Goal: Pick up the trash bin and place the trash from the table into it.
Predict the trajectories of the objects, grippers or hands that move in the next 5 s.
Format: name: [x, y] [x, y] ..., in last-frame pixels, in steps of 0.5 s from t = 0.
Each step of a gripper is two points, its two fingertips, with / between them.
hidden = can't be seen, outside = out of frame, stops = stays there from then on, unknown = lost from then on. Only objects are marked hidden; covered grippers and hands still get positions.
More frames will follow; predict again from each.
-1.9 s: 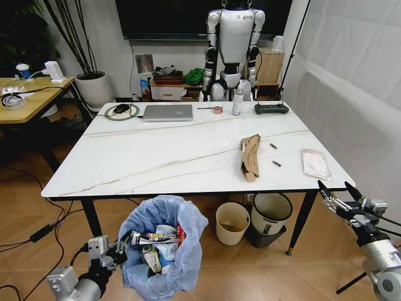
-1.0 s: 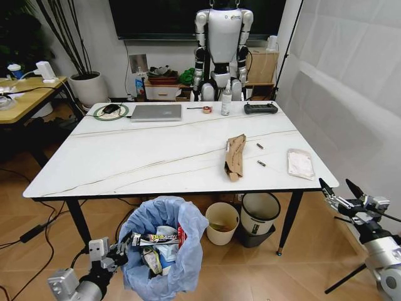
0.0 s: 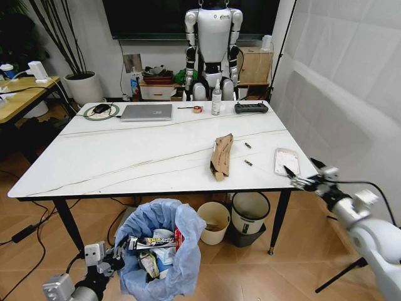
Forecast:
flat white plastic package: [287, 162] [287, 162] [287, 162] [286, 162] [284, 162] [282, 162] [260, 153] [238, 145] [211, 163] [183, 188] [155, 213]
robot's right gripper: [310, 161]/[287, 168] [304, 155]/[281, 162] [295, 160]/[273, 167] [298, 163]/[277, 170] [296, 164]/[284, 168] [288, 169]/[288, 169] [285, 157]/[285, 157] [257, 138]/[257, 138] [192, 200]/[192, 200] [167, 213]/[167, 213] [174, 217]/[174, 217]

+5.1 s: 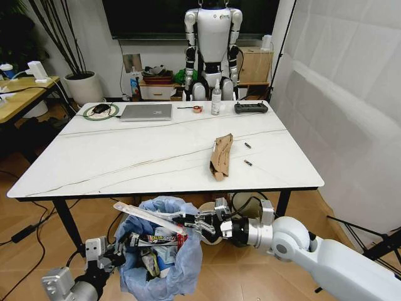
flat white plastic package: [149, 218] [151, 227] [153, 236] [153, 239] [151, 239] [150, 240] [149, 238] stops
small black battery: [248, 162] [248, 162] [248, 162] [248, 162] [248, 162] [248, 162] [248, 162] [248, 162] [248, 162] [244, 161] [225, 154]
robot's right gripper: [176, 219]/[176, 219] [181, 224]/[181, 224] [183, 223]/[182, 228] [186, 215]/[181, 233] [212, 173]/[200, 191] [247, 153]/[229, 159] [256, 150]/[237, 155] [258, 156]/[241, 162] [254, 161]/[243, 165] [251, 165]/[249, 166] [245, 153]/[245, 153]

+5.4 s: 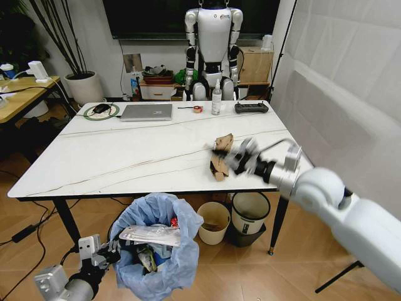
small black battery: [209, 148] [184, 172] [159, 196] hidden hidden hidden hidden hidden hidden hidden hidden
small black battery: hidden hidden [248, 145] [248, 145] hidden [248, 145] [248, 145] [248, 146] [248, 146] [247, 144] [244, 131]
robot's right gripper: [211, 154]/[211, 154] [167, 195]/[166, 195] [160, 203]/[160, 203] [165, 193]/[160, 205] [218, 124]/[199, 134] [253, 140]/[235, 145] [253, 144]/[237, 149] [254, 145]/[238, 149] [253, 147]/[244, 150] [250, 152]/[249, 152] [253, 135]/[253, 135]

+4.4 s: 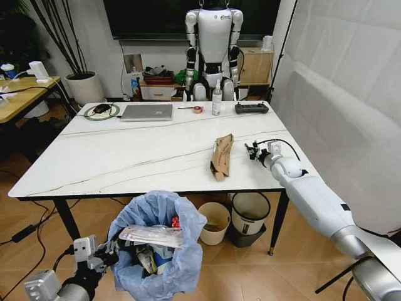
trash bin with blue liner: [157, 246] [158, 246] [159, 246] [160, 246] [164, 246] [165, 245] [165, 245] [162, 245] [161, 244] stops
flat white plastic package: [151, 235] [153, 235] [153, 235] [154, 235] [159, 236] [160, 235] [160, 235] [157, 235] [156, 233] [155, 232] [154, 231]
small black battery: [247, 146] [244, 133] [217, 130] [166, 182] [143, 208] hidden hidden hidden hidden hidden hidden
robot's left gripper: [120, 231]/[120, 231] [121, 231]/[121, 231] [122, 231]/[122, 231] [123, 231]/[123, 231] [128, 231]/[128, 231] [129, 228]/[129, 228] [129, 229]/[129, 229] [126, 229]/[126, 229] [125, 228]/[125, 228] stops
robot's right gripper: [250, 151]/[248, 152] [254, 142]/[253, 142] [232, 131]/[232, 131] [176, 187]/[176, 187] [153, 211]/[153, 211] [161, 201]/[157, 211] [193, 158]/[177, 172] [210, 152]/[190, 160] [221, 160]/[200, 165] [214, 160]/[193, 163] [216, 160]/[205, 162]

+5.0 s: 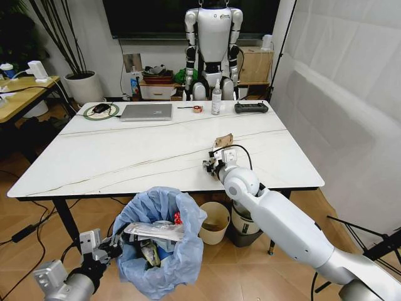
crumpled brown cardboard: [221, 157] [215, 153] [190, 138] [146, 147] [147, 179] [148, 211] [141, 210] [140, 214] [142, 220] stops
robot's left gripper: [124, 226]/[124, 226] [124, 225]/[124, 225] [125, 227]/[125, 226] [122, 231]/[122, 231] [121, 228]/[122, 228] [120, 227]/[120, 227] [123, 226]/[123, 226] [125, 227]/[125, 227] [122, 229]/[122, 229] [120, 230]/[120, 230] [120, 233]/[120, 233]
robot's right gripper: [216, 160]/[205, 162] [215, 161]/[214, 161] [208, 145]/[208, 145] [173, 163]/[173, 163] [170, 206]/[170, 206] [175, 215]/[175, 215] [168, 215]/[168, 215] [164, 216]/[163, 222] [170, 208]/[164, 234] [171, 201]/[161, 239] [253, 121]/[227, 133]

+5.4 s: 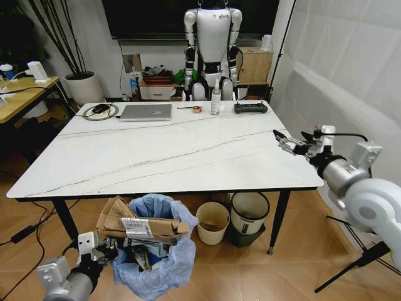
trash bin with blue liner: [153, 246] [155, 243] [155, 246] [147, 249] [148, 251] [152, 254] [153, 259] [152, 263] [152, 261] [150, 254] [148, 248]
flat white plastic package: [147, 236] [149, 233] [148, 237] [141, 241] [142, 242] [145, 246] [147, 253] [147, 258] [146, 255] [145, 247] [143, 241]
crumpled brown cardboard: [142, 223] [143, 220] [143, 226] [136, 228] [137, 229] [140, 234] [142, 242] [141, 247] [141, 245] [140, 237] [138, 231]
robot's left gripper: [117, 231]/[117, 231] [120, 227]/[120, 227] [121, 231]/[121, 231] [112, 235]/[112, 235] [113, 237]/[113, 237] [117, 243]/[117, 243] [120, 250]/[120, 250] [119, 259]/[119, 259] [120, 255]/[121, 255] [118, 246]/[118, 246] [118, 242]/[118, 242]
robot's right gripper: [298, 132]/[274, 131] [345, 159]/[317, 162] [348, 196]/[319, 197] stops

